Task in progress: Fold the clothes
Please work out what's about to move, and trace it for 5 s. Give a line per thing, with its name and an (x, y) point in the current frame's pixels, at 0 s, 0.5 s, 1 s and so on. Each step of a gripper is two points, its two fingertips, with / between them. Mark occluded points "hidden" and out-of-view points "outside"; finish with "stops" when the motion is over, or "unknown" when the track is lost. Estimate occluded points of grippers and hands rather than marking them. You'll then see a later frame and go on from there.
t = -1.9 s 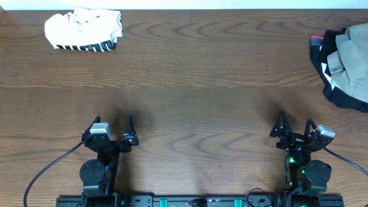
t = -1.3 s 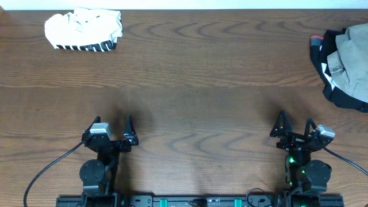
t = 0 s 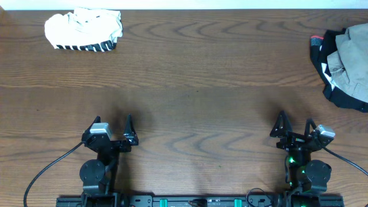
robot's right gripper: (281, 111)/(307, 118) (281, 111)/(307, 118) (281, 111)/(305, 118) (265, 115)/(281, 115) (263, 117)/(287, 108) (287, 79)/(319, 87) (330, 64)/(365, 76) (350, 84)/outside (343, 100)/outside (353, 101)/outside (362, 93)/outside

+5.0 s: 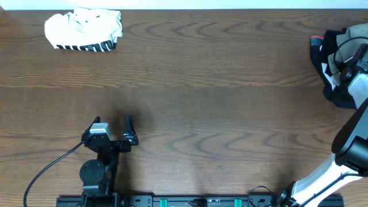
grey-green shorts: (355, 62) (356, 59) (348, 52) (318, 56) (285, 69) (242, 83) (194, 95) stops
robot's right gripper: (362, 93)/outside outside (360, 65)/(360, 65) (348, 47)/(349, 46) (269, 53)/(270, 53) (192, 70)/(193, 69) (168, 82)/(183, 70) (208, 82)/(231, 79) (198, 105)/(222, 105) (192, 116)/(214, 118) (190, 117)/(214, 120)

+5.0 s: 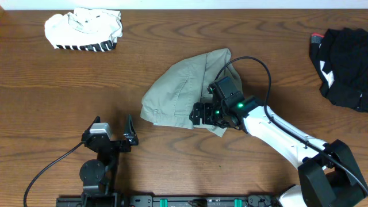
grey-green shorts: (194, 95) (194, 95) (194, 95) (193, 95) (191, 94) (190, 94) (187, 94) (185, 94) (196, 101) (203, 106) (204, 107)
robot's right gripper: (190, 117)/(214, 120) (193, 114)/(217, 116) (195, 117)/(219, 118) (192, 116)/(213, 117) (184, 117)/(204, 118) (183, 114)/(200, 115) (178, 115)/(191, 115) (187, 115)/(188, 115) (208, 100)/(208, 100) (221, 111)/(222, 111) (218, 124)/(224, 124)

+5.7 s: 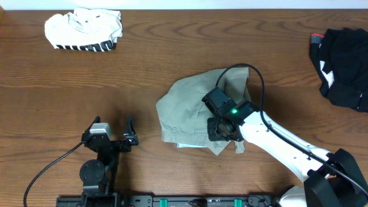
grey-green shorts: (205, 109) (205, 109) (205, 109) (206, 109) (207, 108) (209, 107) (210, 106) stops
robot's left gripper: (100, 119)/(130, 117) (122, 118)/(148, 124) (145, 123)/(164, 139) (150, 126)/(165, 152) (150, 121)/(163, 132) (133, 110)/(158, 109) (169, 116)/(196, 125) (196, 120)/(221, 131) (210, 122)/(235, 132) (209, 123)/(234, 132) (206, 124)/(232, 129)
robot's right gripper: (212, 134)/(224, 134) (216, 134)/(230, 134) (222, 134)/(222, 134) (225, 134)/(225, 134) (233, 131)/(233, 131) (231, 126)/(233, 126) (234, 120)/(236, 121) (235, 120)/(238, 121) stops

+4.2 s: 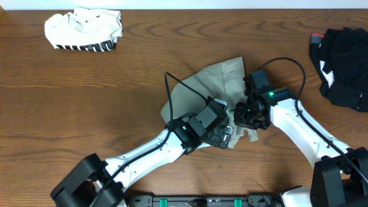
robot's left gripper: (208, 124)/(233, 134) (207, 123)/(232, 130) (206, 126)/(233, 130) (208, 127)/(234, 129) (210, 128)/(237, 129) (216, 123)/(243, 124) (218, 125)/(244, 125) (219, 126)/(245, 125) (224, 127)/(233, 127) (222, 121)/(223, 121) (170, 101)/(170, 101)
robot's right gripper: (238, 122)/(241, 123) (238, 122)/(241, 123) (237, 121)/(240, 122) (239, 120)/(242, 121) (241, 116)/(248, 119) (239, 112)/(255, 119) (247, 110)/(263, 118) (245, 111)/(261, 119) (244, 113)/(260, 120) (245, 114)/(261, 121) (245, 115)/(261, 122)

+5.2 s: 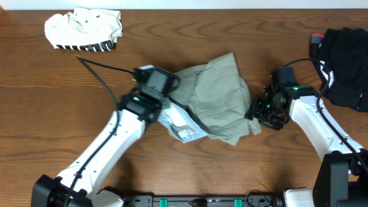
grey-green shorts: (208, 102) (189, 102) (182, 102) (180, 102) (180, 102) (180, 101) (179, 101) (177, 99) (176, 96) (176, 95) (177, 98)
robot's left gripper: (150, 96)/(151, 96) (108, 100)/(131, 90) (101, 99)/(128, 85) (83, 109)/(108, 91) (92, 107)/(117, 91) (100, 106)/(126, 92) (80, 113)/(102, 94) (82, 117)/(104, 98) (72, 117)/(98, 98) (75, 121)/(101, 102) (80, 121)/(107, 104)
robot's right gripper: (246, 116)/(261, 123) (238, 115)/(253, 122) (211, 120)/(227, 123) (209, 120)/(226, 123) (203, 124)/(209, 125) (193, 116)/(193, 116) (185, 107)/(185, 107) (164, 90)/(164, 90) (147, 81)/(147, 81) (125, 65)/(131, 65) (130, 64)/(143, 62)

